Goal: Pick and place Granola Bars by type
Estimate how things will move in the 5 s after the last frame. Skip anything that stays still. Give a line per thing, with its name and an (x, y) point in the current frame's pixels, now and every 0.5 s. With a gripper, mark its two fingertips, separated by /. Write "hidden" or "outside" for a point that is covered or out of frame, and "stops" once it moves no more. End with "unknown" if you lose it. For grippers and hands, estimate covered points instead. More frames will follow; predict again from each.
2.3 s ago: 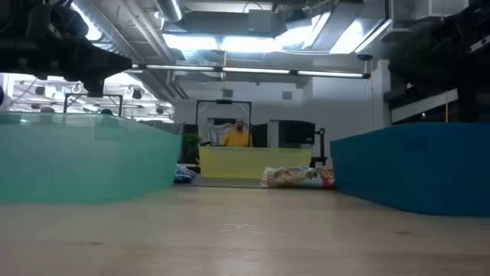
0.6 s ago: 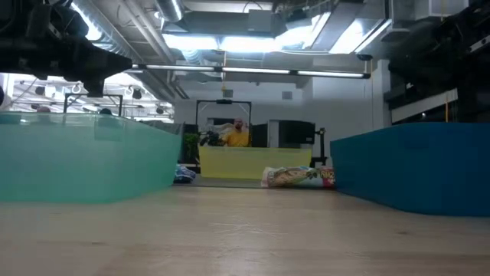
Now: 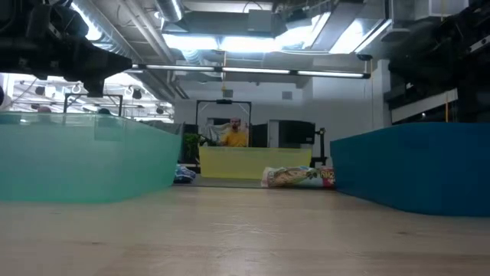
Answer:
robot's left gripper: (132, 65)/(132, 65) (132, 65)/(132, 65) (132, 65)/(132, 65) (132, 65)/(132, 65) (136, 70)/(136, 70) (136, 51)/(136, 51) (128, 14)/(128, 13) (163, 18)/(163, 17) (166, 66)/(171, 61) (145, 108)/(139, 109) (158, 133)/(148, 134)
robot's right gripper: (390, 68)/(389, 69) (390, 67)/(389, 69) (390, 68)/(389, 69) (390, 68)/(389, 69) (390, 65)/(389, 66) (383, 42)/(382, 44) (371, 20)/(372, 28) (352, 24)/(354, 32) (341, 31)/(343, 37) (337, 36)/(340, 43) (336, 37)/(339, 44)

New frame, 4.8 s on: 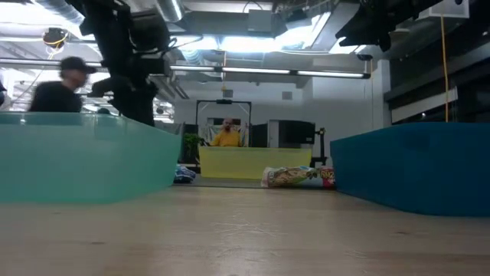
robot's left gripper: (153, 128)/(144, 130) (165, 141)/(151, 140) (168, 155)/(155, 155) (164, 165)/(152, 165) (165, 162)/(160, 162) (159, 165)/(156, 165) (165, 157)/(165, 157) (190, 117)/(190, 117) (161, 132)/(159, 132) (166, 150)/(153, 149) (168, 168)/(156, 167)

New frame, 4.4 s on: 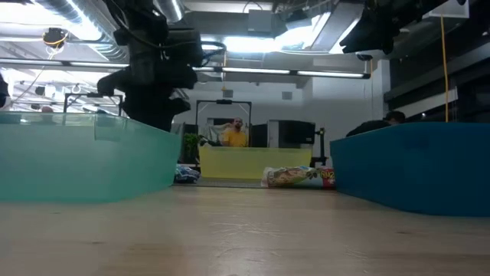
white and red granola bar: hidden hidden hidden hidden (187, 93) (189, 42) (162, 15) (138, 17) (97, 58) (83, 118) hidden
robot's left gripper: (164, 146)/(152, 144) (169, 165)/(157, 164) (163, 169)/(160, 169) (166, 152)/(166, 152) (208, 74)/(208, 74) (213, 25)/(213, 25) outside (166, 5)/(166, 4) (133, 46)/(133, 46) (115, 114)/(115, 114) (106, 155)/(106, 155)
robot's right gripper: (340, 45)/(343, 51) (340, 45)/(343, 51) (342, 47)/(344, 54) (342, 47)/(344, 54) (342, 48)/(344, 54) (342, 47)/(344, 54) (341, 45)/(343, 51) (336, 36)/(338, 42) (336, 35)/(337, 41) (340, 41)/(340, 47) (340, 41)/(341, 47)

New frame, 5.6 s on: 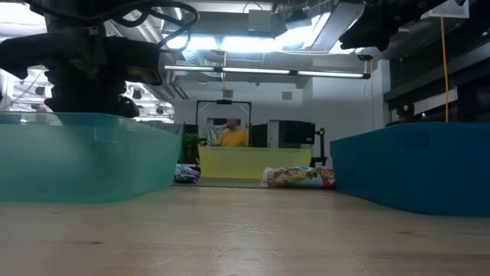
robot's left gripper: (107, 167)/(105, 166) (133, 127)/(127, 123) (142, 104)/(142, 99) (164, 75)/(169, 69) (163, 96)/(170, 92) (166, 123)/(174, 120) (165, 143)/(173, 141) (159, 152)/(170, 150) (152, 164)/(170, 162) (153, 170)/(169, 168) (160, 169)/(165, 168)
robot's right gripper: (340, 41)/(341, 47) (340, 41)/(341, 48) (340, 42)/(341, 49) (341, 43)/(341, 49) (333, 27)/(334, 33) (332, 24)/(333, 29) stops

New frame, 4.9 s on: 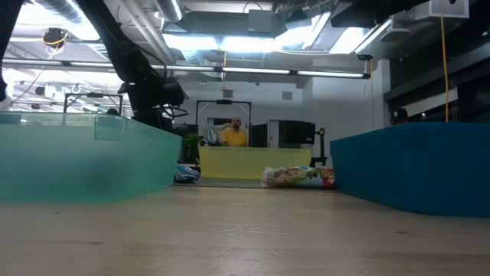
small dark granola bar: hidden (182, 97) (190, 65) (217, 45) (233, 58) (235, 98) (229, 128) (223, 157) hidden hidden hidden
robot's left gripper: (159, 170)/(166, 168) (182, 125)/(183, 125) (195, 65)/(196, 64) (232, 43)/(233, 42) (239, 66)/(239, 65) (242, 104)/(243, 103) (236, 145)/(236, 145) (230, 156)/(231, 156) (230, 153)/(233, 152) (250, 121)/(253, 120) (251, 75)/(253, 73)

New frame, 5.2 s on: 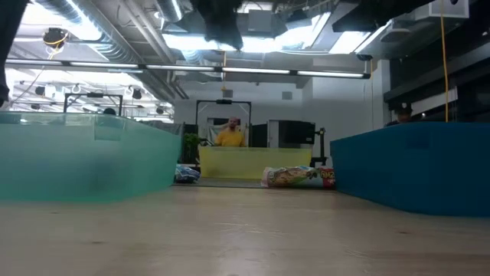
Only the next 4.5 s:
blue granola bar: (182, 175) (182, 175) (182, 175) (182, 175) (182, 175) (182, 175) (185, 175) (193, 173) (214, 101) (226, 54)
white and red granola bar: (300, 177) (300, 177) (300, 177) (300, 177) (300, 177) (300, 177) (305, 177) (312, 177) stops
translucent yellow bin: (255, 163) (255, 163) (255, 163) (255, 163) (255, 163) (255, 163) (257, 163) (265, 163) stops
grey mat: (245, 182) (245, 182) (245, 182) (245, 182) (245, 182) (245, 182) (248, 182) (256, 182) stops
robot's left gripper: (241, 50)/(243, 48) (225, 25)/(225, 21) (207, 44)/(206, 40) (188, 101)/(183, 99) (186, 129)/(173, 129) (193, 159)/(171, 164) (190, 177)/(170, 182) (190, 174)/(184, 176) (218, 99)/(218, 100) (234, 35)/(234, 34)
robot's right gripper: (333, 27)/(333, 30) (333, 27)/(333, 30) (334, 29)/(334, 32) (335, 32)/(335, 36) (335, 32)/(335, 36) (335, 32)/(335, 36) (335, 33)/(336, 37) (336, 35)/(336, 39) (336, 35)/(336, 39) (312, 21)/(311, 28)

